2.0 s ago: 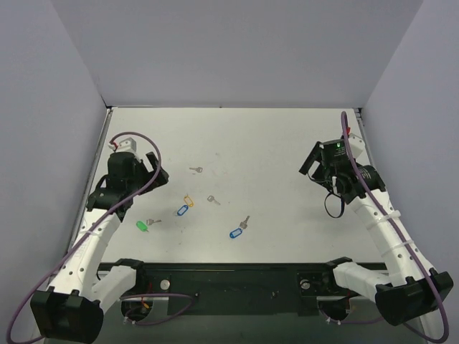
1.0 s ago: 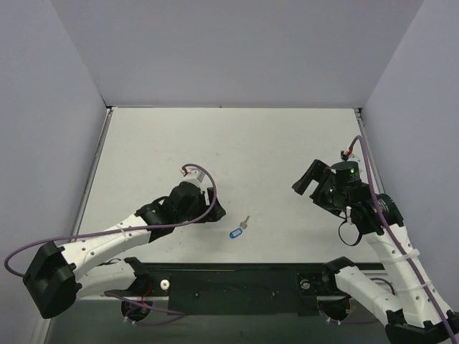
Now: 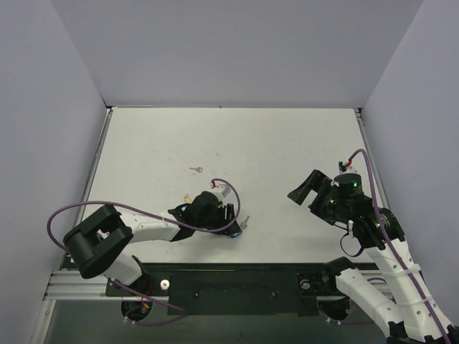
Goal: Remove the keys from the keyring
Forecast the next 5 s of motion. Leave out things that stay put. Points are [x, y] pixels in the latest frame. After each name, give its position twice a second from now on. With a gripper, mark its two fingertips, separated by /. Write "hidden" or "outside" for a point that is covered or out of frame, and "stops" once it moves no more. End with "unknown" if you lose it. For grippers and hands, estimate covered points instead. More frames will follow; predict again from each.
silver key on a ring with blue tag: [240, 229] [240, 229] [243, 232] [242, 233] [239, 236] [236, 234] [237, 227] [229, 217] [216, 210] [204, 207] [201, 208]
robot's left gripper: [229, 227]/[240, 229] [235, 230]/[244, 233] [239, 230]/[243, 231] [241, 232]/[241, 232] [241, 231]/[241, 231] [238, 229]/[238, 229] [237, 220]/[237, 220] [228, 210]/[228, 210] [212, 199]/[212, 199] [202, 199]/[202, 199] [199, 201]/[199, 201]
robot's right gripper: [290, 195]/[311, 209] [290, 196]/[311, 209] [290, 196]/[311, 209] [290, 196]/[311, 209] [284, 195]/[303, 208] [265, 185]/[271, 197] [239, 182]/[234, 192] [228, 193]/[214, 200] [219, 203]/[204, 209] [218, 200]/[204, 205] [211, 201]/[196, 206]

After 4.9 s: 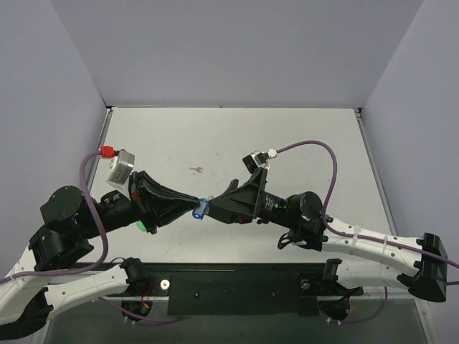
silver key on a ring with blue tag: [201, 209] [202, 205] [201, 208] [195, 210] [189, 211] [184, 213] [184, 213] [180, 215] [202, 243] [217, 257] [223, 256]
robot's left gripper: [198, 200]/[198, 200] [200, 196]/[200, 196] [197, 200]/[197, 200] [191, 202]/[191, 202] [182, 205]/[182, 205] [178, 207]/[178, 207] [178, 207]/[178, 207] [176, 210]/[176, 210] [159, 204]/[163, 226] [202, 224]/[201, 242] [213, 230]/[211, 245]
robot's right gripper: [211, 201]/[198, 206] [202, 204]/[185, 210] [204, 206]/[187, 212] [199, 210]/[187, 214] [197, 212]/[188, 215] [195, 211]/[190, 212] [190, 213]/[188, 214] [186, 217]/[185, 218] [206, 243]/[206, 242] [221, 259]/[221, 258] [227, 257]/[227, 256]

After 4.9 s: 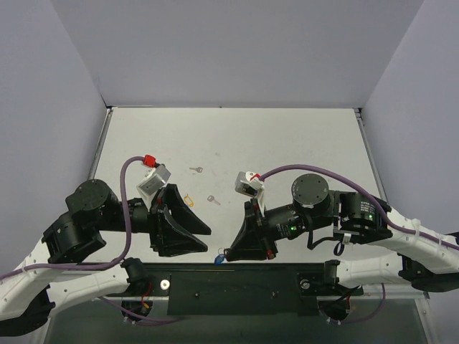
silver key on a ring with blue tag: [222, 256] [224, 254] [225, 252] [222, 249] [221, 249] [218, 245] [220, 231] [219, 227] stops
robot's left gripper: [211, 231]/[209, 246] [219, 232]/[217, 242] [222, 234]/[221, 242] [225, 235]/[224, 241] [224, 237]/[222, 242] [221, 240]/[221, 240] [222, 222]/[222, 222] [223, 218]/[223, 218] stops
robot's right gripper: [227, 258]/[227, 256] [228, 257]/[228, 255] [228, 254]/[228, 252] [226, 252]/[226, 251] [223, 251]/[223, 249] [220, 250]/[221, 247] [222, 233]/[226, 224] [220, 225]/[223, 220] [221, 224]/[222, 221] stops

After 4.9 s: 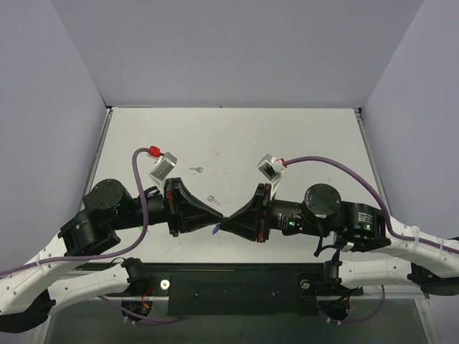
silver key on a ring with blue tag: [219, 226] [223, 227] [230, 228] [236, 223] [230, 204] [235, 225] [228, 240] [228, 242] [232, 239] [231, 240] [230, 233]
robot's left gripper: [223, 216]/[223, 216] [221, 208]/[225, 223] [210, 199]/[215, 212] [228, 206]/[231, 217] [223, 212]/[227, 220] [192, 211]/[200, 213] [207, 216]/[212, 220] [219, 220]/[219, 226] [227, 227]/[227, 233] [231, 229]/[231, 233] [230, 226]/[230, 226]
robot's right gripper: [220, 225]/[221, 224] [221, 225]/[222, 224] [231, 228]/[231, 227] [240, 227]/[240, 226] [225, 220]/[225, 220] [237, 224]/[238, 224] [224, 242]/[225, 242] [230, 243]/[231, 242] [234, 240]/[234, 239] [233, 240]/[233, 239] [233, 232]/[233, 231]

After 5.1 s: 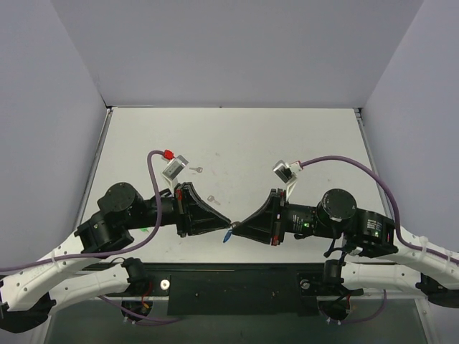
silver key on a ring with blue tag: [230, 231] [235, 216] [246, 211] [254, 211] [268, 211] [259, 219] [237, 230] [227, 241] [224, 246] [227, 241] [231, 223]
robot's left gripper: [230, 223]/[230, 223] [235, 209]/[235, 209] [227, 201]/[236, 209] [210, 192]/[230, 200] [194, 193]/[214, 199] [204, 199]/[219, 208] [211, 214]/[215, 227] [216, 226]/[217, 235] [224, 232]/[224, 234] [225, 233]/[225, 233] [230, 215]/[230, 215]
robot's right gripper: [233, 228]/[233, 228] [234, 215]/[235, 214] [243, 209]/[244, 208] [257, 210]/[258, 210] [279, 209]/[281, 209] [265, 216]/[266, 216] [233, 229]/[233, 229] [227, 239]/[227, 238] [226, 241]/[226, 240] [228, 239]/[228, 238] [231, 223]/[231, 222]

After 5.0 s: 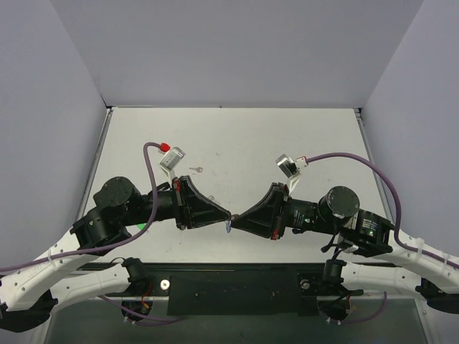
silver key on a ring with blue tag: [231, 222] [230, 214] [230, 211] [227, 220] [226, 233] [224, 237] [223, 239] [224, 235] [223, 223] [222, 217] [223, 223]
robot's left gripper: [230, 214]/[230, 214] [229, 201]/[229, 201] [227, 198]/[227, 198] [201, 191]/[208, 193] [214, 214]/[216, 228] [223, 223]/[223, 230] [223, 230]/[223, 231] [225, 225]/[225, 225] [223, 211]/[223, 211] [221, 204]/[222, 204] [202, 197]/[207, 204]
robot's right gripper: [231, 222]/[231, 222] [230, 212]/[230, 211] [230, 209]/[230, 208] [232, 219]/[233, 218] [230, 234]/[230, 233] [226, 235]/[226, 234] [225, 235]/[225, 233] [227, 227]/[227, 225] [226, 213]/[227, 212] [226, 208]/[226, 207] [225, 215]/[225, 214]

